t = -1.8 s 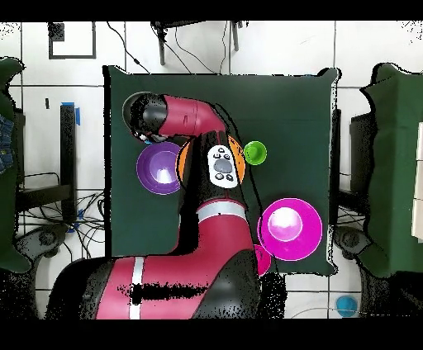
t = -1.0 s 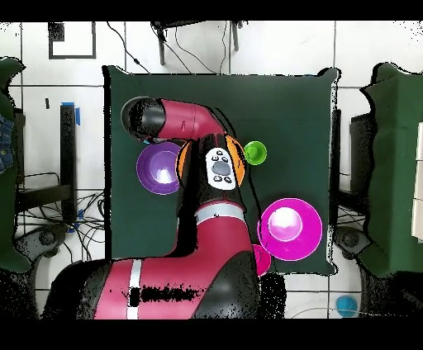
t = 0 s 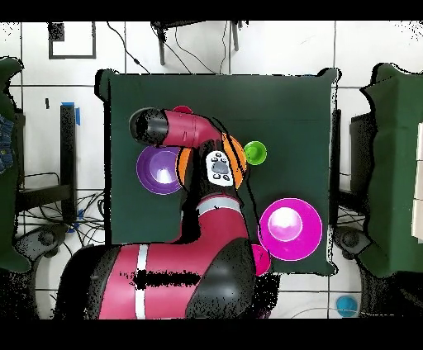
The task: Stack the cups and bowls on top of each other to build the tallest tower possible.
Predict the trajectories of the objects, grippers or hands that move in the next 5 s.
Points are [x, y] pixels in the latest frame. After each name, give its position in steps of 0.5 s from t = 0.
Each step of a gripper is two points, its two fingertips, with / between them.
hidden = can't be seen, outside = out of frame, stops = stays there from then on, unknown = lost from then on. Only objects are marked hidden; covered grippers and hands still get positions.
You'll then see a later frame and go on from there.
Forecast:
blue cup: hidden hidden [145, 141] [136, 141] [126, 134] [143, 132] [180, 143] [202, 142] [205, 142] [208, 146] [209, 148]
gripper: [151, 132]/[161, 124] [157, 134]/[158, 133] [155, 136]/[155, 136] [146, 137]/[146, 137] [137, 127]/[137, 127] [157, 128]/[157, 128] [196, 144]/[196, 144] [216, 141]/[216, 141] [216, 142]/[216, 142] [218, 146]/[218, 146] [219, 146]/[219, 146]

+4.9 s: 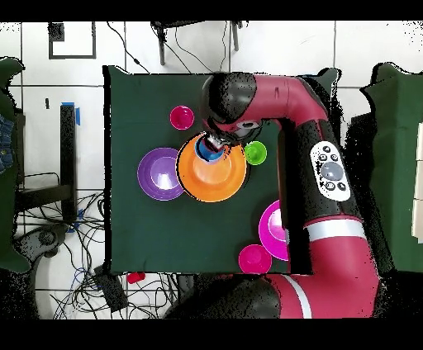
blue cup: [210, 148] [209, 147] [205, 147] [202, 150] [212, 164] [219, 175] [216, 179] [217, 174] [217, 171] stops
gripper: [219, 147]/[219, 147] [218, 145]/[218, 145] [213, 144]/[213, 144] [210, 147]/[210, 147] [218, 162]/[218, 162] [226, 178]/[232, 170] [218, 181]/[225, 170] [209, 175]/[217, 164] [205, 167]/[212, 155] [206, 147]/[213, 135] [230, 125]/[236, 113]

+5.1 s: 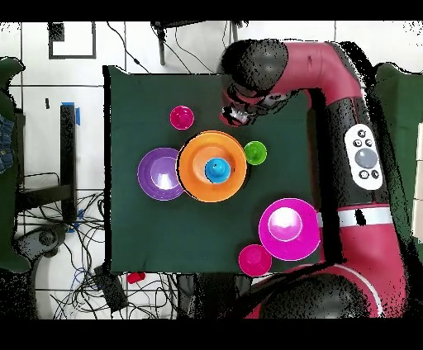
gripper: [234, 123]/[240, 111] [250, 114]/[253, 101] [257, 105]/[260, 92] [266, 109]/[269, 96] [265, 116]/[267, 104] [265, 110]/[267, 97] [262, 108]/[264, 95] [254, 118]/[255, 105] [251, 119]/[253, 107] [253, 121]/[254, 108] [257, 124]/[258, 112]

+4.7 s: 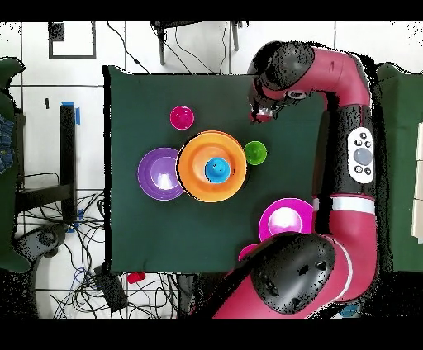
gripper: [254, 122]/[256, 109] [258, 126]/[259, 114] [255, 133]/[256, 121] [254, 137]/[255, 125] [255, 137]/[256, 125] [255, 137]/[256, 125] [258, 136]/[259, 125] [261, 136]/[262, 124] [253, 149]/[254, 136] [249, 155]/[249, 143] [251, 156]/[251, 144]

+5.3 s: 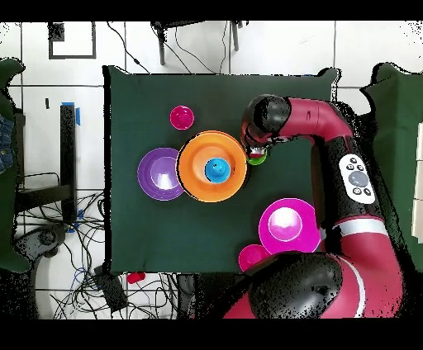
green cup: [255, 153] [255, 153] [255, 154] [254, 153] [255, 150] [257, 148] [262, 137] [268, 128] [261, 121] [233, 118] [198, 118]
gripper: [251, 156]/[251, 144] [248, 154]/[249, 142] [247, 154]/[248, 143] [250, 151]/[251, 139] [254, 144]/[254, 144] [255, 143]/[255, 143] [261, 132]/[261, 132] [270, 123]/[270, 123] [265, 114]/[265, 114] [235, 112]/[235, 112] [199, 109]/[199, 109]

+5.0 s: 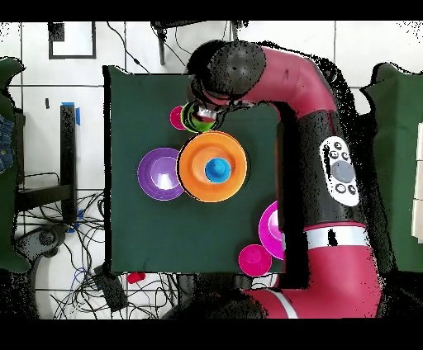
blue cup: [217, 170] [217, 170] [217, 170] [217, 170] [217, 170] [217, 170] [218, 171] [219, 172] [222, 177] [221, 181] [220, 183]
green cup: [198, 117] [194, 123] [191, 136] [186, 155] [186, 165] [189, 166] [192, 168] [195, 169] [198, 168] [198, 170] [198, 172]
gripper: [199, 109]/[199, 109] [193, 113]/[193, 113] [196, 129]/[196, 129] [189, 151]/[189, 151] [191, 159]/[191, 159] [193, 158]/[193, 158] [194, 161]/[194, 161] [195, 161]/[195, 161] [199, 160]/[199, 160] [201, 161]/[202, 161] [202, 168]/[206, 156]

